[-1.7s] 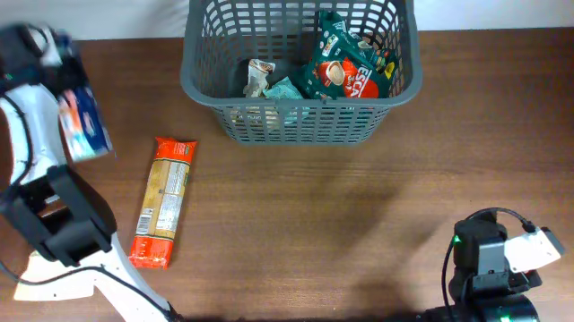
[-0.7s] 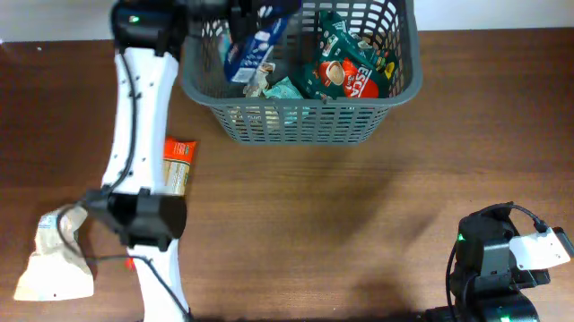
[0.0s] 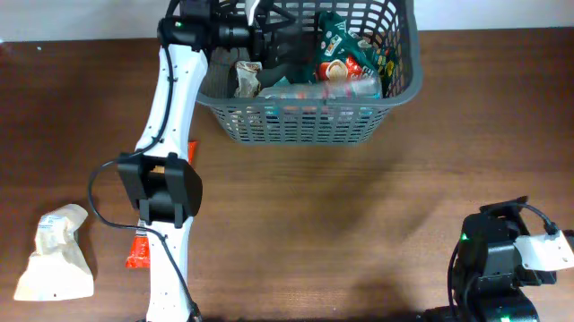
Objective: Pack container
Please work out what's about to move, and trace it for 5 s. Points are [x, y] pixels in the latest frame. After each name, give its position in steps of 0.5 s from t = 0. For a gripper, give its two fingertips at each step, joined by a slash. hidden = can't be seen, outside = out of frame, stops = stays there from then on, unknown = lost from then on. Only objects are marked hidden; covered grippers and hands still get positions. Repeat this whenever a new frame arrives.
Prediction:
blue multicolour tissue pack: [321, 97] [320, 100] [319, 104] stops
orange spaghetti packet: [163, 202] [163, 202] [163, 202] [163, 202] [163, 202] [164, 202] [164, 196] [151, 161] [142, 56] [246, 32] [309, 68]
robot's left gripper: [298, 22]/[310, 47] outside [114, 6]/[166, 21] [96, 82]/[143, 91] [138, 154]/[176, 159] [144, 164]/[180, 171] [167, 166]/[178, 168] [160, 135]/[163, 135] outside outside [317, 50]/[326, 71]
robot's right gripper: [523, 200]/[548, 248] outside outside stops

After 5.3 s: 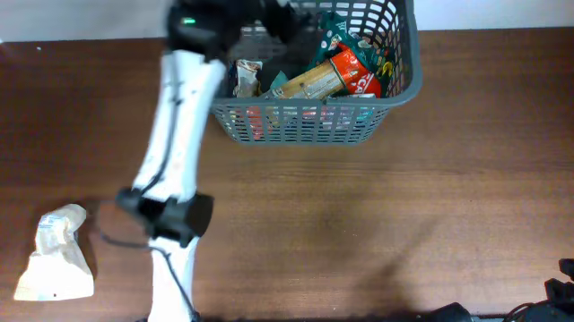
cream paper pouch: [56, 255] [56, 255] [56, 255] [56, 255] [56, 255] [56, 255] [56, 255] [61, 249] [55, 209] [42, 92] hidden
robot's left gripper: outside/[321, 9] [58, 60]/[117, 67] outside/[25, 141] [52, 269]/[116, 252] [72, 290]/[130, 287] [38, 282]/[96, 272] [25, 259]/[78, 248] [47, 246]/[81, 238] [54, 224]/[57, 224] [75, 45]/[78, 46] outside

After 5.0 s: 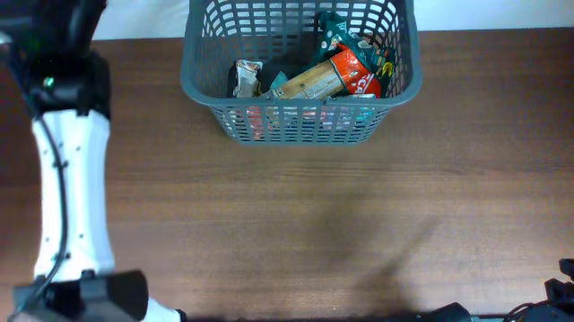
cream paper pouch: hidden [283, 31] [283, 48] [277, 65] [272, 71] stops
robot's left gripper: outside outside [298, 50]/[300, 52] [281, 72]/[283, 74] [257, 23]/[292, 49] outside/[176, 20] [23, 161]/[112, 151] [67, 252]/[131, 226] [69, 272]/[126, 241] [65, 276]/[120, 245] [71, 263]/[116, 233]

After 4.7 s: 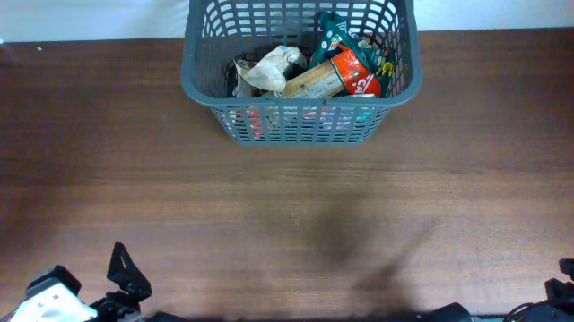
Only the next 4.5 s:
robot's left gripper: [65, 276]/[120, 246] [85, 238]/[127, 211] [123, 209]/[161, 189] [139, 211]/[177, 194] stops
robot's right gripper: outside outside outside outside outside outside outside outside/[552, 232] [511, 200]/[487, 220] [511, 200]/[487, 219]

